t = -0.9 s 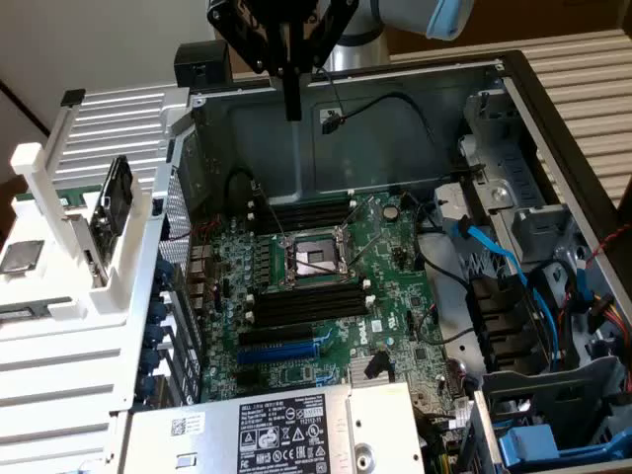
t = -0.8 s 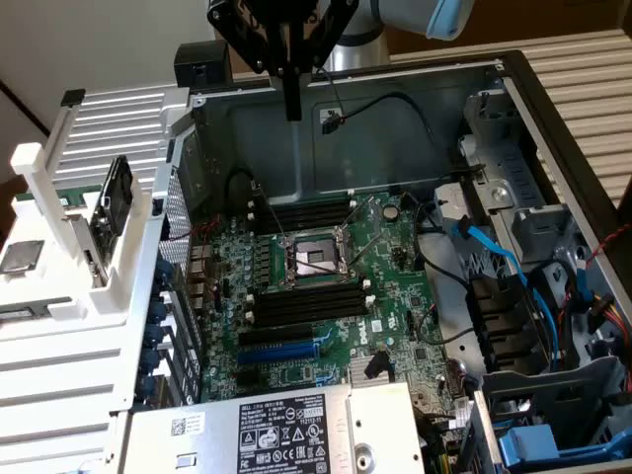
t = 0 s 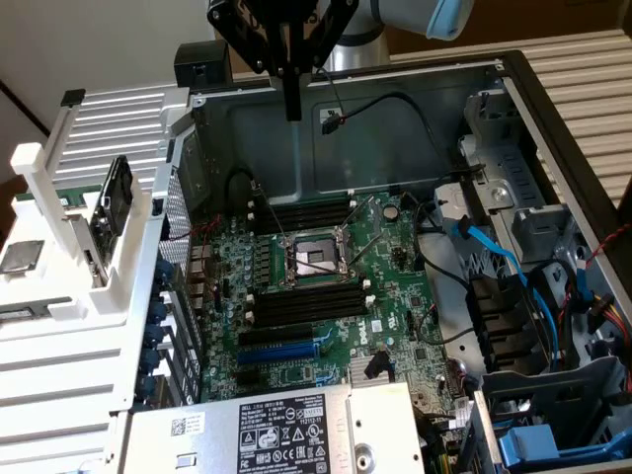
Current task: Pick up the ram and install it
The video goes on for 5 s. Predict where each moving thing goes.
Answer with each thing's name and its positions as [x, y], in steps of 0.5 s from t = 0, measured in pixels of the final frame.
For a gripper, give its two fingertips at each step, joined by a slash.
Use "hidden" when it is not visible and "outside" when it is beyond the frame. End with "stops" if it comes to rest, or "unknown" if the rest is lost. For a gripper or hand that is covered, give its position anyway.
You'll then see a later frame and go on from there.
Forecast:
black robot gripper: [290, 120]/[298, 119] [285, 121]/[293, 120] [276, 122]/[284, 121] [259, 123]/[267, 122] [240, 125]/[247, 124] [218, 127]/[226, 126] [195, 130]/[203, 129] [171, 132]/[179, 131] [147, 134]/[155, 133] [123, 137]/[131, 136] [100, 140]/[108, 139]

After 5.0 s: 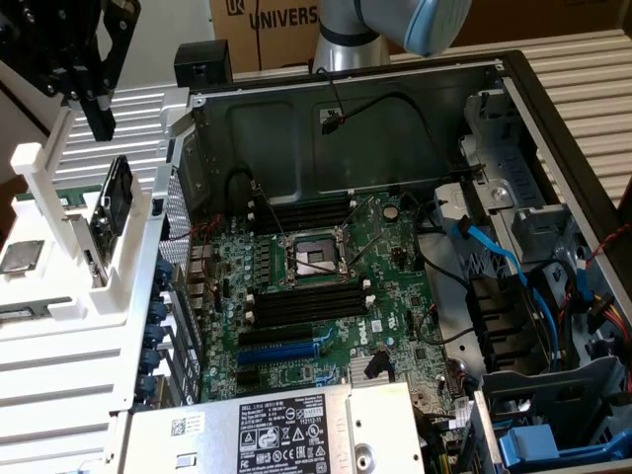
black robot gripper: [100, 140]/[108, 139] [76, 144]/[84, 143] [54, 151]/[62, 150] [32, 158]/[40, 157] [12, 170]/[16, 169] [0, 177]/[1, 176] outside outside outside outside outside

